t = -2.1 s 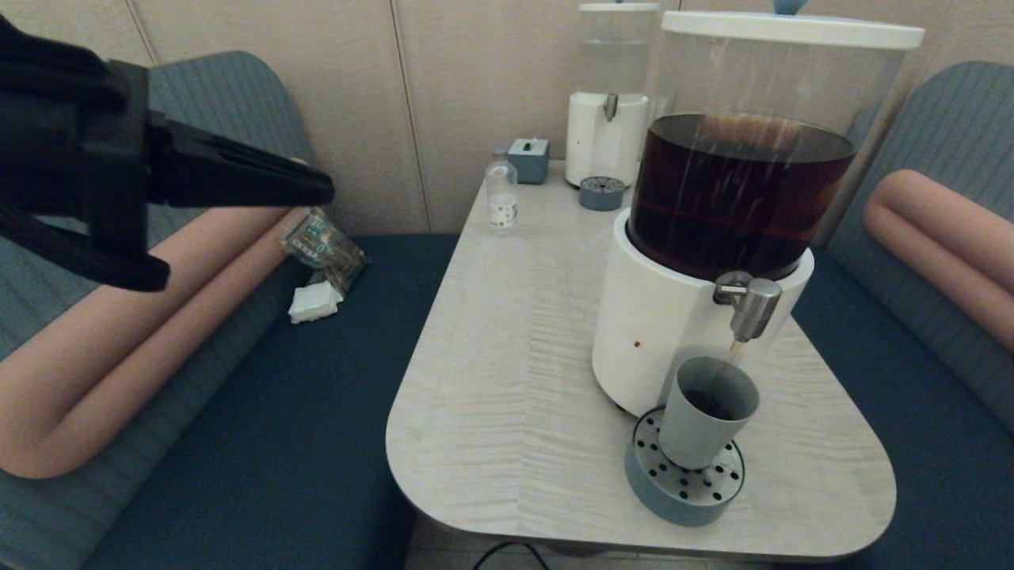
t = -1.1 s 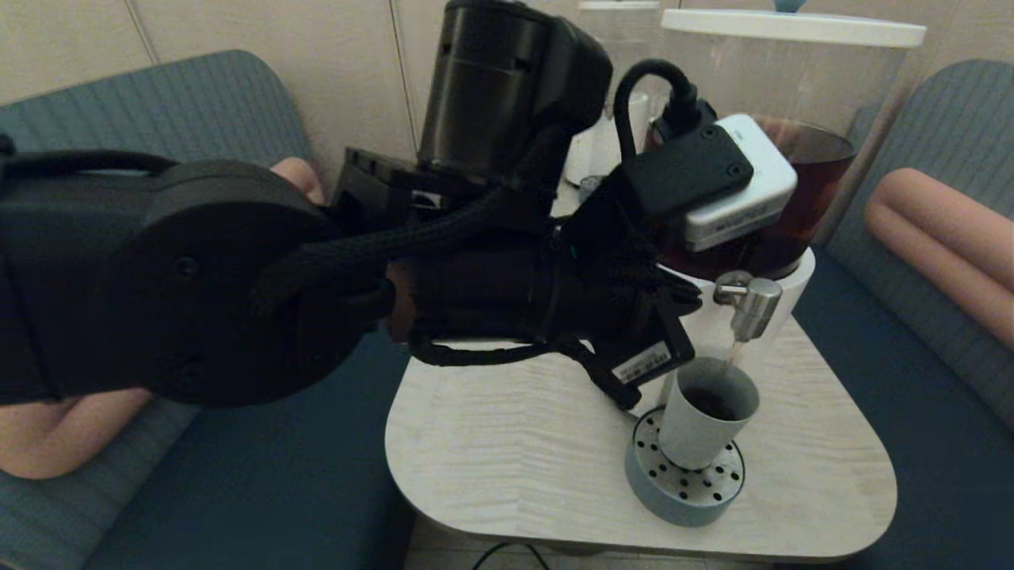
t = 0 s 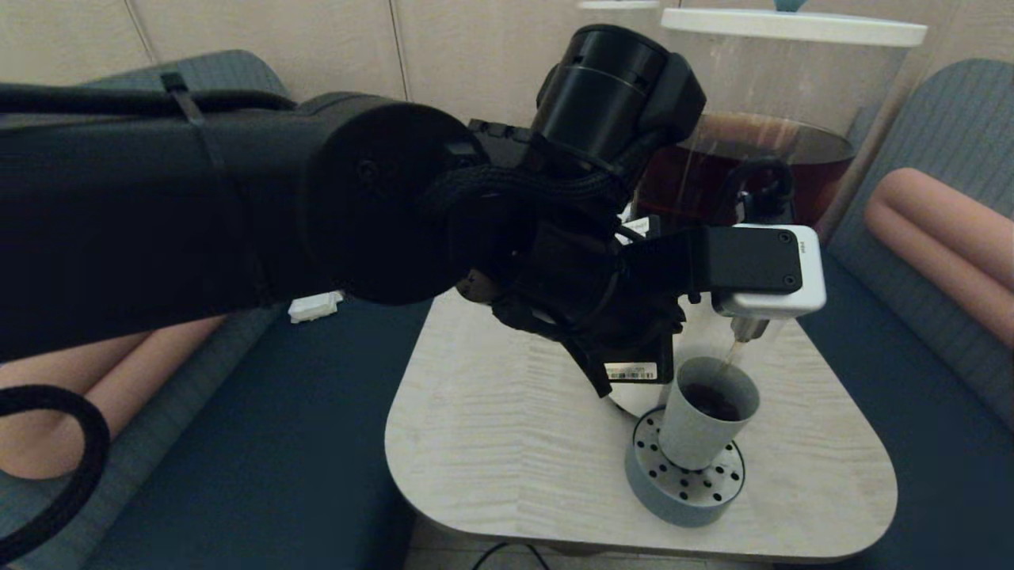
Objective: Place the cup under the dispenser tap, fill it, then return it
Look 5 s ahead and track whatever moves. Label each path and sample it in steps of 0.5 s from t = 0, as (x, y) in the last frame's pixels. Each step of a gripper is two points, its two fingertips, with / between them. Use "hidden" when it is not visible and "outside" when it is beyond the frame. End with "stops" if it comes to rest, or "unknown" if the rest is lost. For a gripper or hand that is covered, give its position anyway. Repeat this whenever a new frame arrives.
robot's left gripper: (680, 312)/(680, 315) (708, 296)/(708, 298) (718, 284)/(719, 286) (723, 279)/(723, 281) (724, 271)/(724, 273) (686, 272)/(686, 274) (666, 284)/(667, 286) (779, 237)/(781, 239) (753, 283)/(755, 285) (715, 263)/(717, 264) (713, 282)/(715, 284)

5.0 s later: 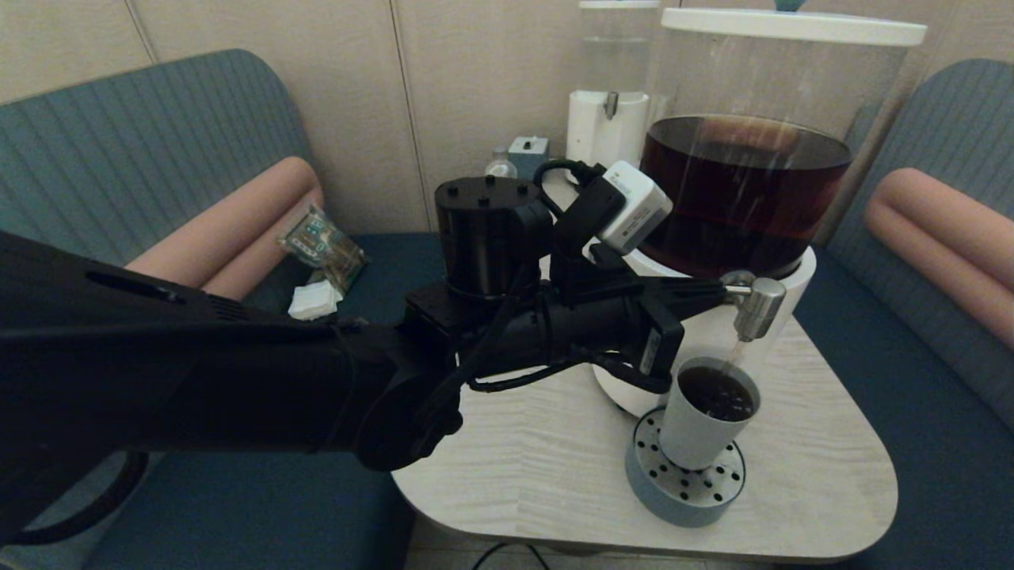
robot's left gripper: (713, 282)/(715, 284) (717, 284)/(718, 285) (721, 278)/(723, 279) (723, 274)/(724, 276) (724, 273)/(726, 274) (731, 265)/(733, 266) (733, 267)/(734, 268) (731, 247)/(733, 249) (719, 269)/(721, 270) stops

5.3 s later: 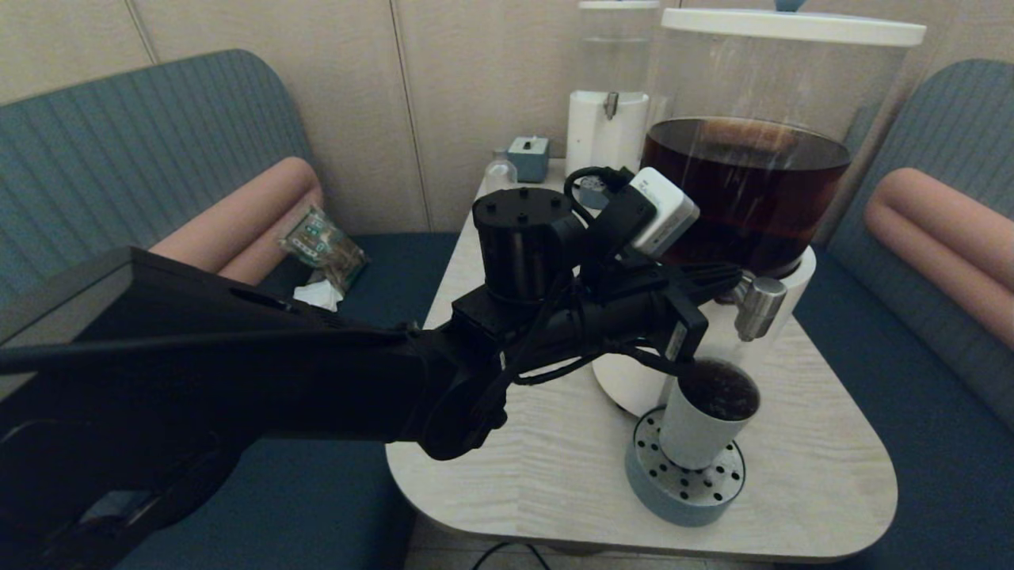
robot's left gripper: (727, 266)/(728, 267) (730, 265)/(731, 266) (728, 266)/(729, 268) (723, 272)/(725, 273) (725, 270)/(727, 271) (731, 271)/(733, 272) (735, 268)/(737, 269) (709, 262)/(710, 263) (603, 269)/(604, 270) (486, 338)/(487, 340) (477, 382)/(479, 384)

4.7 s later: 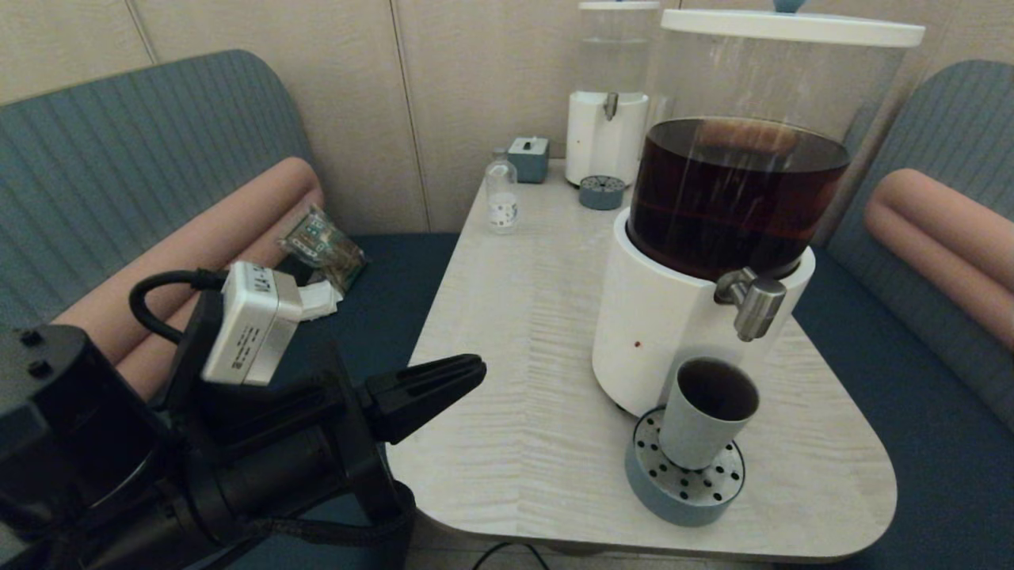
robot's left gripper: (475, 356)/(476, 358) (478, 401)/(479, 403) (484, 402)/(515, 450) (542, 403)/(583, 481) (596, 399)/(647, 483) (620, 405)/(677, 488) (626, 391)/(687, 467) (643, 392)/(704, 469) (657, 391)/(720, 466) (679, 397)/(745, 476) (675, 397)/(741, 474)

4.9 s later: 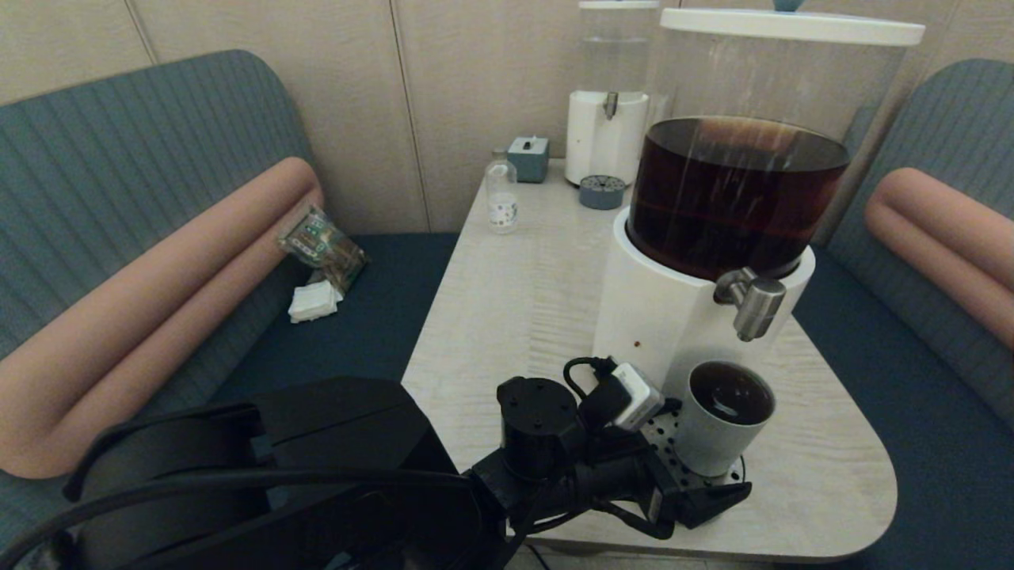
grey cup: (722, 416) (722, 416) (722, 416) (722, 416) (722, 416) (722, 416) (720, 413) (712, 402) stops
robot's left gripper: (676, 398)/(742, 476) (671, 387)/(740, 459) (675, 380)/(744, 449) (675, 379)/(743, 446) (677, 376)/(745, 442) (678, 372)/(747, 436) (676, 370)/(745, 433) (689, 382)/(732, 421) (691, 382)/(733, 420) (690, 383)/(732, 421) (691, 374)/(734, 412)

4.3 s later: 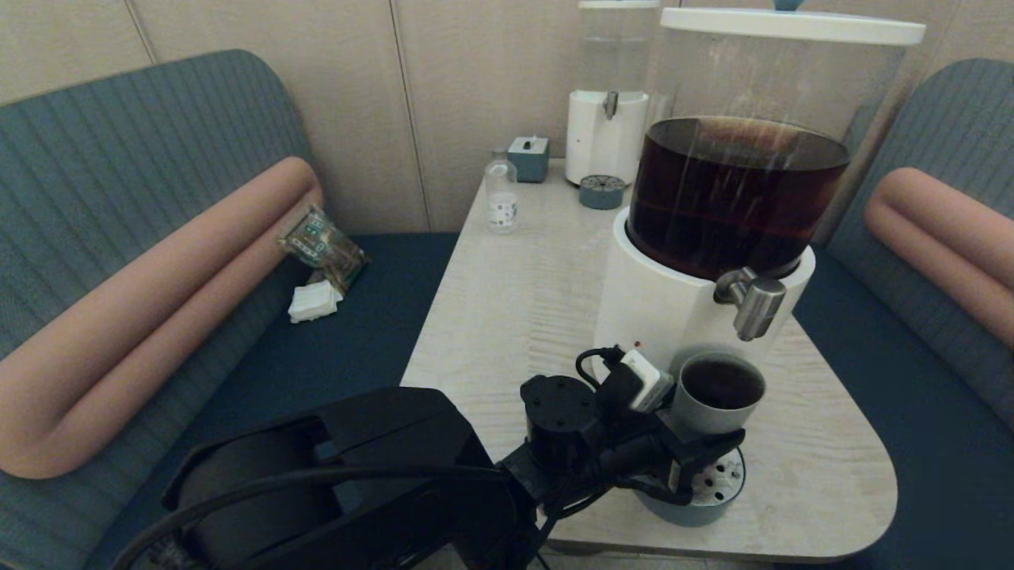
grey cup: (713, 404) (714, 397) (715, 391) (708, 395) (702, 396) (685, 389) (662, 377) (636, 358) (611, 339) (580, 322) (543, 305)
robot's left gripper: (690, 383)/(732, 422) (691, 378)/(733, 416) (690, 372)/(734, 410) (685, 376)/(729, 414) (677, 378)/(722, 416) (666, 373)/(710, 410) (641, 359)/(683, 393) (615, 338)/(656, 367) (593, 323)/(633, 349) (570, 307)/(608, 331) (535, 285)/(571, 304)

